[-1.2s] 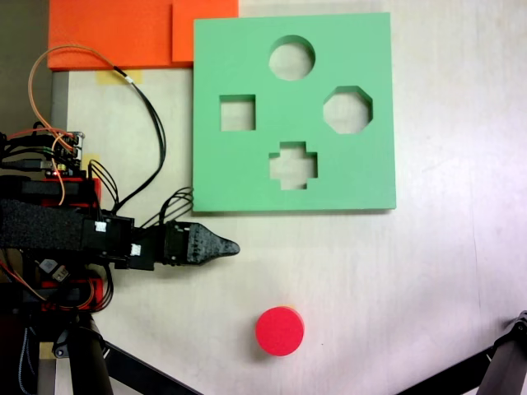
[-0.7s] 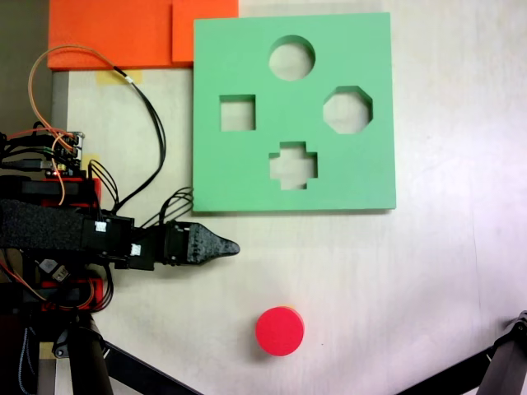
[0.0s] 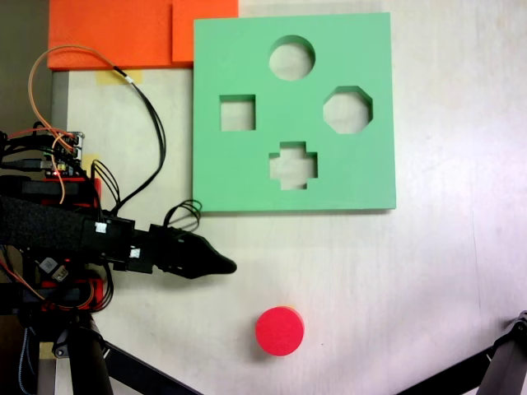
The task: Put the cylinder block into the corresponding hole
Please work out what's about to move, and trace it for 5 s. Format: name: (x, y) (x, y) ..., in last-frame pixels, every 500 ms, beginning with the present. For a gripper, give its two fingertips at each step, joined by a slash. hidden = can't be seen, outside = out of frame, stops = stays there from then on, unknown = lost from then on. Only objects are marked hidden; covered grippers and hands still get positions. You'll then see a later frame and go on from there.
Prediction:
red cylinder block: (280, 331) (280, 331) (280, 331) (280, 331) (280, 331) (280, 331) (299, 332) (333, 336) (341, 338) (341, 338) (347, 336)
black robot gripper: (235, 267)/(235, 267) (176, 265)/(173, 281) (198, 261)/(189, 302) (232, 268)/(213, 318) (256, 277)/(225, 331) (280, 287)/(239, 345) (301, 295)/(265, 350) (310, 299)/(284, 347) (324, 302)/(285, 360) (357, 314)/(315, 374) (370, 315)/(337, 370)

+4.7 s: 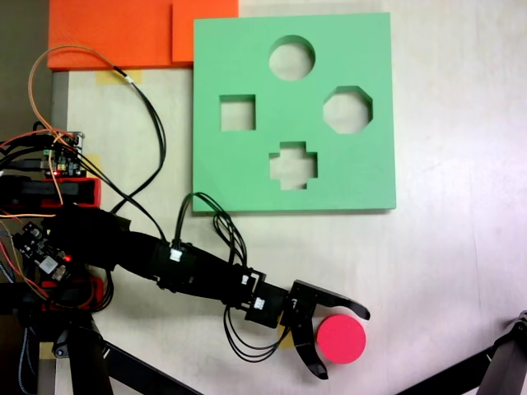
red cylinder block: (341, 338) (352, 335) (335, 329) (316, 216) (296, 95) (287, 49) (292, 44) (295, 46) (292, 49) stops
black robot gripper: (367, 317)/(325, 377) (371, 314)/(345, 366) (354, 307)/(328, 360) (324, 188)/(324, 246) (288, 64)/(316, 122) (273, 23)/(310, 71) (278, 16)/(315, 63) (281, 19)/(318, 64) (284, 20)/(319, 67) (252, 32)/(290, 99) (268, 170)/(276, 185)

